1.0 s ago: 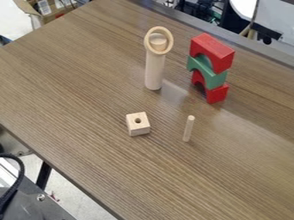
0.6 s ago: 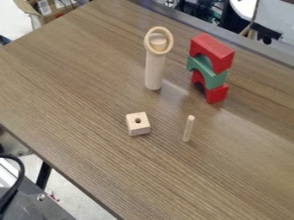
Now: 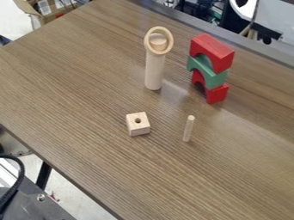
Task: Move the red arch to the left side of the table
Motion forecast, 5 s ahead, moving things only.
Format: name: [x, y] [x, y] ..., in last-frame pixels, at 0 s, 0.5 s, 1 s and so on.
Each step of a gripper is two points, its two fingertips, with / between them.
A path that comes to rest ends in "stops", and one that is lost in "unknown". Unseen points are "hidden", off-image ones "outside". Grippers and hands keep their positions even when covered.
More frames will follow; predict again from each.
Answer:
red arch block: [212, 52] [212, 52] [212, 52] [212, 52] [212, 53] [212, 53] [210, 53] [220, 21] [217, 12] hidden [104, 24]
black robot gripper: [202, 8]/[240, 7] [201, 24]/[239, 23] [202, 34]/[239, 33] [201, 44]/[238, 43] [195, 52]/[231, 49] [193, 55]/[225, 51] [194, 56]/[220, 51] [202, 26]/[229, 19] [198, 17]/[225, 10] outside outside

